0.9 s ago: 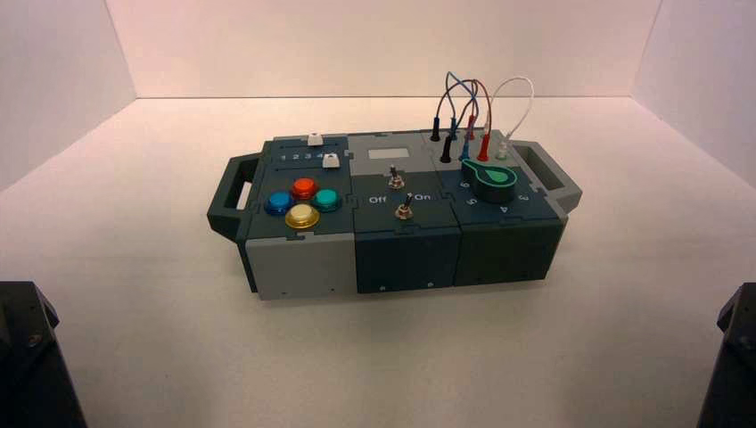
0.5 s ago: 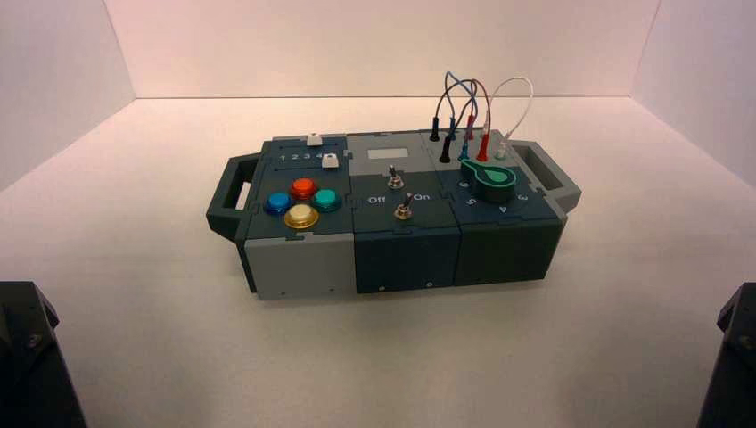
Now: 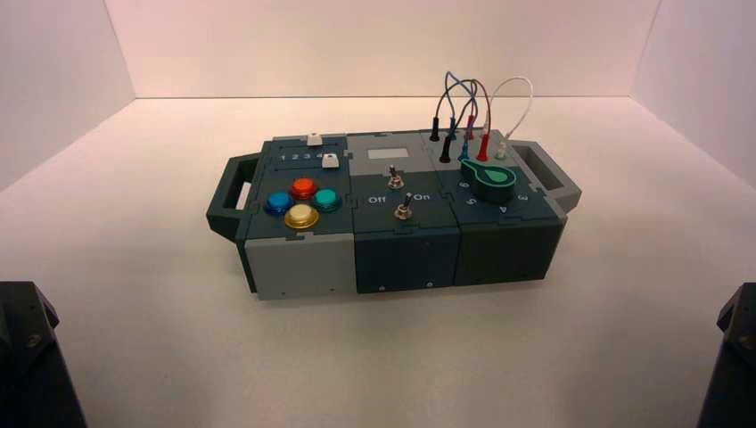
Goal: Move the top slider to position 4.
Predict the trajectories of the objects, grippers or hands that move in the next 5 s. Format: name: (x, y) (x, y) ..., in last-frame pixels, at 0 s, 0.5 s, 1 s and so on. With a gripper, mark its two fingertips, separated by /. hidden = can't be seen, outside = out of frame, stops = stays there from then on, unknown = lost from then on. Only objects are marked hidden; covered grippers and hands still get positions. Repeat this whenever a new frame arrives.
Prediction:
robot's left gripper: outside outside outside (185, 4)/(185, 4) (230, 58)/(231, 58) (270, 93)/(270, 93) (288, 119)/(289, 119) (298, 118)/(298, 118) (310, 125)/(310, 125) stops
robot's right gripper: outside outside (422, 24)/(422, 24) (408, 46)/(408, 46) stops

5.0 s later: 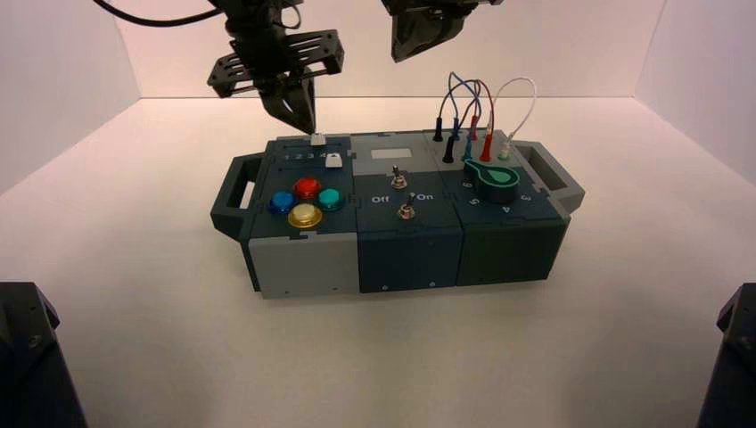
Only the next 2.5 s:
robot's left gripper: (316, 125)/(316, 125) (304, 131)/(304, 131) (311, 138)/(312, 138) (315, 135)/(316, 135) (319, 138)/(319, 138) (291, 93)/(291, 93)

